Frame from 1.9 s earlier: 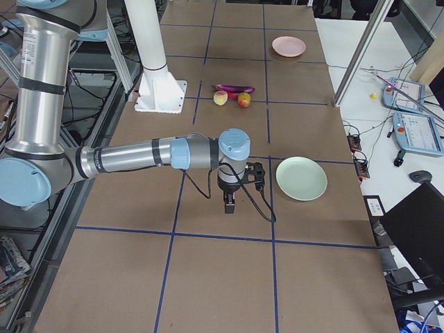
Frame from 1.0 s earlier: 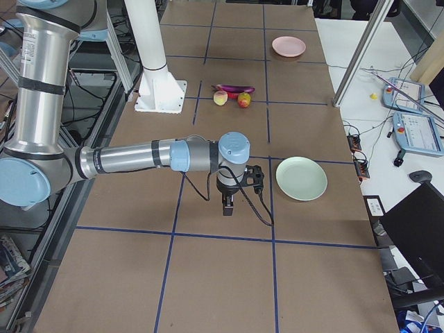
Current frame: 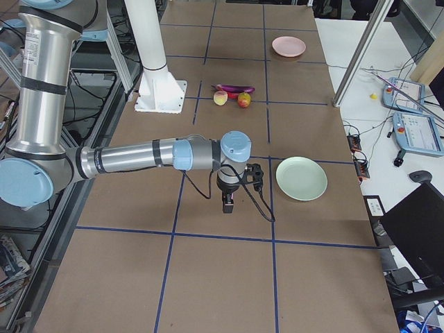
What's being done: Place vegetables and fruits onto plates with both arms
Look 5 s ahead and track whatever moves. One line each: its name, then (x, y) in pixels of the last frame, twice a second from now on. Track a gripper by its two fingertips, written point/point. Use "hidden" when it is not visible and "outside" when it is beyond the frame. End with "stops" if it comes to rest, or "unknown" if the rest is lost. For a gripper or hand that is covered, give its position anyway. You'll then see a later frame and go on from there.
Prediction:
red-yellow pomegranate: (244, 100) (244, 100) (244, 100) (244, 100) (244, 100) (244, 100) (244, 100) (244, 101) (244, 102) (258, 120) (278, 145)
robot's right gripper: (224, 187)/(226, 209) (228, 181)/(230, 202) (242, 143)/(244, 162) (241, 98)/(240, 113) (240, 80)/(237, 92) (242, 85)/(241, 95) (243, 90)/(243, 100) (246, 94)/(245, 104) (246, 96)/(246, 105) (263, 112)/(264, 122) (290, 147)/(293, 157)

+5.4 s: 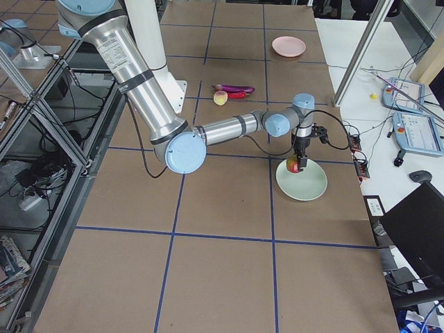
purple eggplant: (234, 88) (234, 88) (234, 88) (234, 88) hidden hidden hidden hidden (258, 69) (278, 51) (292, 39)
robot's left gripper: outside outside (252, 7)/(251, 12) (247, 41)/(246, 46) (235, 69)/(233, 75) (231, 80)/(229, 86) (229, 85)/(228, 90) (229, 88)/(228, 91) (253, 68)/(254, 70) (276, 48)/(277, 50) (288, 41)/(289, 44)
robot's right gripper: (296, 160)/(300, 171) (295, 157)/(299, 170) (284, 142)/(288, 157) (271, 127)/(274, 143) (257, 111)/(259, 127) (246, 100)/(246, 116) (239, 97)/(239, 112) (228, 93)/(228, 108) (219, 88)/(218, 101) (220, 87)/(216, 99) (223, 86)/(216, 97)

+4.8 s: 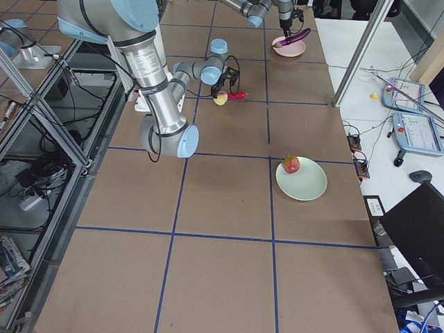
yellow peach: (221, 98) (221, 98) (222, 97) (222, 97) (253, 109) (286, 122) (303, 145) (315, 171) (311, 178) (314, 182) (317, 183)
red chili pepper: (232, 95) (232, 95) (232, 95) (232, 95) (232, 95) (232, 95) (232, 95) (233, 94) (241, 87) (256, 71) (272, 57)
robot's left gripper: (286, 42)/(287, 45) (290, 37)/(290, 40) (290, 30)/(291, 39) (288, 39)/(291, 46) (267, 60)/(270, 66) (249, 77)/(250, 83) (238, 88)/(238, 96) (234, 92)/(232, 100) (237, 93)/(236, 96) (258, 72)/(258, 75) (279, 46)/(280, 48)
robot's right gripper: (222, 86)/(216, 98) (225, 87)/(218, 97) (225, 91)/(217, 101) (226, 93)/(220, 101) (248, 90)/(243, 100) (287, 110)/(284, 121) (309, 139)/(310, 151) (314, 166)/(317, 178) (308, 173)/(311, 186) (307, 170)/(311, 184) (302, 144)/(305, 160)

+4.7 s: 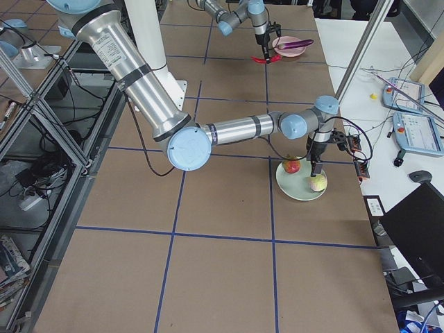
red chili pepper: (266, 60) (276, 55) (286, 51) stops
robot's left gripper: (268, 60)/(268, 63) (284, 39)/(285, 42) (289, 42)/(290, 45) (289, 39)/(292, 46) (282, 26)/(282, 32) outside/(270, 4) outside outside outside outside outside
robot's right gripper: (308, 161)/(312, 176) (293, 134)/(294, 150) (273, 120)/(273, 136) (267, 114)/(266, 130) (251, 123)/(250, 140) (248, 151)/(250, 170) (234, 166)/(235, 186) (228, 169)/(230, 190) (227, 168)/(229, 189) (225, 171)/(226, 192) (222, 177)/(223, 199)

